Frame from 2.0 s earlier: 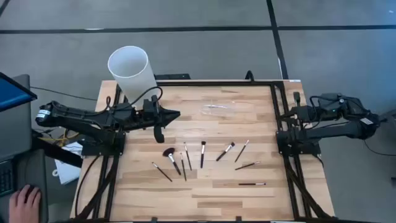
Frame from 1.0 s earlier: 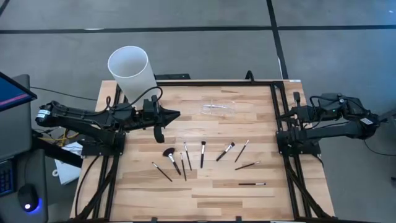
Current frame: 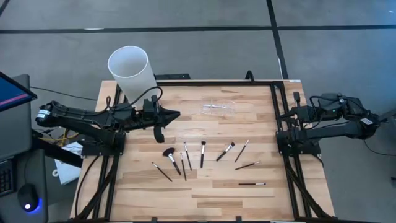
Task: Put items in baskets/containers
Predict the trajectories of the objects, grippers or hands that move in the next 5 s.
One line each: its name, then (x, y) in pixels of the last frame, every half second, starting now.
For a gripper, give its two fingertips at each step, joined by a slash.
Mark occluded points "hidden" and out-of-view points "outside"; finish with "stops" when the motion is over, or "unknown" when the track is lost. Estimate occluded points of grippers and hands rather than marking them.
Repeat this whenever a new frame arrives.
robot's left gripper: (180, 113)/(181, 114) (180, 112)/(180, 113) (180, 111)/(180, 112) (180, 111)/(180, 112) (180, 114)/(180, 115) (180, 118)/(180, 119) (180, 123)/(180, 124) (178, 134)/(178, 135) (177, 141)/(176, 142) (176, 144)/(176, 145) (178, 133)/(178, 136)
robot's right gripper: (275, 119)/(275, 119) (275, 119)/(275, 119) (274, 119)/(274, 119) (274, 119)/(274, 119) (274, 119)/(274, 119) (274, 119)/(274, 119) (274, 113)/(274, 113) (259, 117)/(259, 117) (247, 128)/(247, 128) (238, 141)/(238, 141) (230, 141)/(230, 139)

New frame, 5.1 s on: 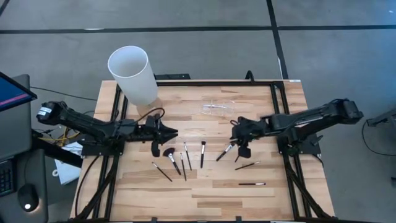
angled makeup brush: (226, 151) (226, 151) (225, 152) (226, 149) (226, 145) (225, 138) (221, 134) (216, 132) (211, 130) (207, 129) (205, 128)
robot's left gripper: (178, 131)/(178, 134) (178, 124)/(179, 127) (177, 114)/(178, 118) (178, 117)/(178, 121) (178, 117)/(178, 121) (180, 122)/(179, 126) (190, 124)/(191, 132) (202, 125)/(203, 132) (202, 125)/(203, 133) (202, 128)/(203, 135) (202, 131)/(202, 134)
robot's right gripper: (230, 143)/(230, 140) (228, 149)/(227, 143) (231, 152)/(230, 145) (232, 150)/(232, 148) (234, 145)/(234, 144) (233, 137)/(233, 136) (226, 128)/(226, 128) (224, 127)/(223, 127) (220, 125)/(219, 124) (211, 126)/(211, 125) (211, 126)/(211, 125)

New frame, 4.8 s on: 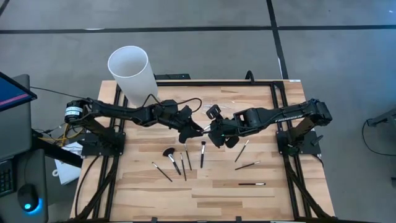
angled makeup brush: (205, 128) (205, 128) (207, 122) (206, 116) (204, 116) stops
robot's left gripper: (202, 130)/(203, 135) (203, 132)/(203, 133) (204, 127)/(204, 128) (206, 120)/(206, 121) (204, 122)/(204, 124) stops
robot's right gripper: (211, 126)/(211, 125) (211, 126)/(210, 124) (216, 118)/(216, 112) (221, 118)/(224, 110) (209, 127)/(211, 120) (203, 127)/(205, 118) (204, 116)/(207, 109) (204, 113)/(206, 108) (200, 112)/(203, 108) stops

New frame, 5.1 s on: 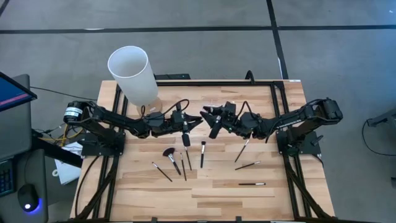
angled makeup brush: (202, 116) (202, 116) (202, 116) (204, 114) (212, 105) (220, 102) (223, 105) (223, 108) stops
robot's left gripper: (203, 119)/(203, 121) (202, 119)/(202, 120) (202, 118)/(202, 120) (201, 118)/(203, 122) (194, 117)/(196, 122) (187, 116)/(188, 121) stops
robot's right gripper: (201, 111)/(203, 106) (202, 108)/(204, 106) (203, 108)/(204, 107) (204, 105)/(204, 105) (211, 94)/(211, 94) (216, 90)/(216, 90) (219, 96)/(220, 95) (218, 95)/(219, 94) (221, 94)/(224, 91) (211, 123)/(214, 119) (202, 141)/(206, 137)

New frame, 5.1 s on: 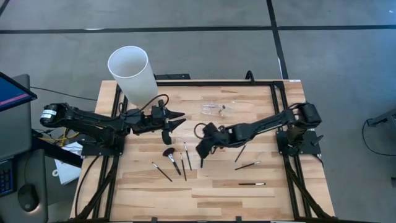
thick black makeup brush: (203, 154) (203, 154) (203, 154) (203, 154) (203, 154) (203, 154) (203, 154) (203, 156) (206, 156) (210, 151) (216, 140)
robot's left gripper: (185, 115)/(186, 119) (188, 128)/(187, 132) (187, 129)/(187, 134) (187, 132)/(186, 137) (187, 136)/(186, 141) stops
robot's right gripper: (200, 144)/(204, 140) (199, 150)/(204, 147) (201, 152)/(205, 150) (201, 154)/(206, 152) (203, 154)/(208, 152) (203, 154)/(208, 152) (202, 148)/(207, 146) (199, 151)/(203, 150) (202, 151)/(204, 150) (204, 149)/(205, 148) (211, 127)/(212, 126)

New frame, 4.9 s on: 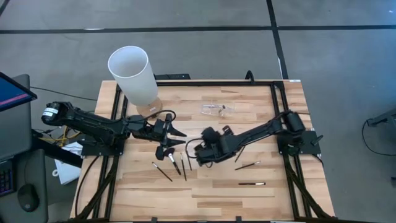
thick black makeup brush: (214, 147) (225, 110) (213, 98) (210, 96) (213, 99) (215, 103) stops
thin makeup brush: (247, 165) (247, 165) (247, 165) (247, 165) (247, 165) (247, 165) (247, 165) (247, 165) (248, 166) (250, 170) (255, 177)
robot's left gripper: (187, 136)/(186, 142) (188, 123)/(187, 128) (187, 123)/(187, 127) (186, 123)/(186, 127) (186, 123)/(186, 127) (186, 123)/(186, 127) (186, 121)/(186, 126) (185, 119)/(185, 123) (182, 123)/(182, 128) stops
robot's right gripper: (209, 134)/(210, 133) (224, 103)/(225, 102) (211, 93)/(212, 92) (208, 91)/(209, 91) (210, 93)/(212, 92) (211, 95)/(213, 94) (212, 94)/(215, 92) (220, 125)/(223, 123) (240, 146)/(244, 145) (243, 150)/(247, 150) (244, 153)/(244, 153)

